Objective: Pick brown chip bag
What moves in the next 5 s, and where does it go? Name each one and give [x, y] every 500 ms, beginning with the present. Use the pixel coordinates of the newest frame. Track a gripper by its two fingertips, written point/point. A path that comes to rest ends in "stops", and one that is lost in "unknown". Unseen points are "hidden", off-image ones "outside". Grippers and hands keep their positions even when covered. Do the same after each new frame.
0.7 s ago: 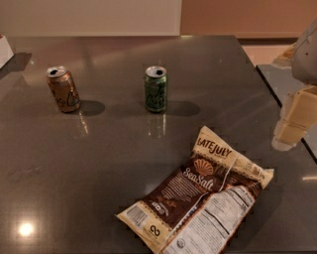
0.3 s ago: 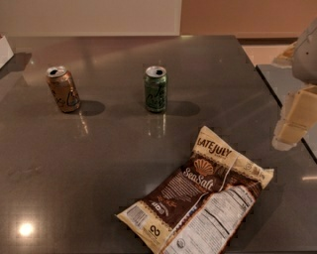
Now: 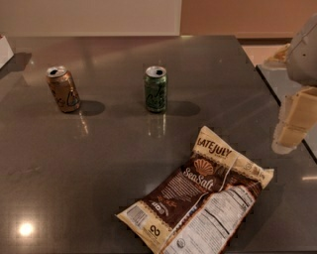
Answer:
brown chip bag: [200, 199] [200, 199] [200, 199] [200, 199] [199, 200] [198, 201] [196, 203] [196, 204] [193, 194] [189, 176] [184, 153]
robot gripper: [264, 64]/[278, 151] [235, 78]/[272, 166] [213, 96]/[268, 181] [207, 116]/[272, 195] [203, 129]/[271, 205] [199, 137]/[268, 212] [196, 147]/[254, 209] [202, 159]/[238, 201] [212, 154]/[229, 178] [216, 135]/[223, 149] [214, 110]/[221, 124]

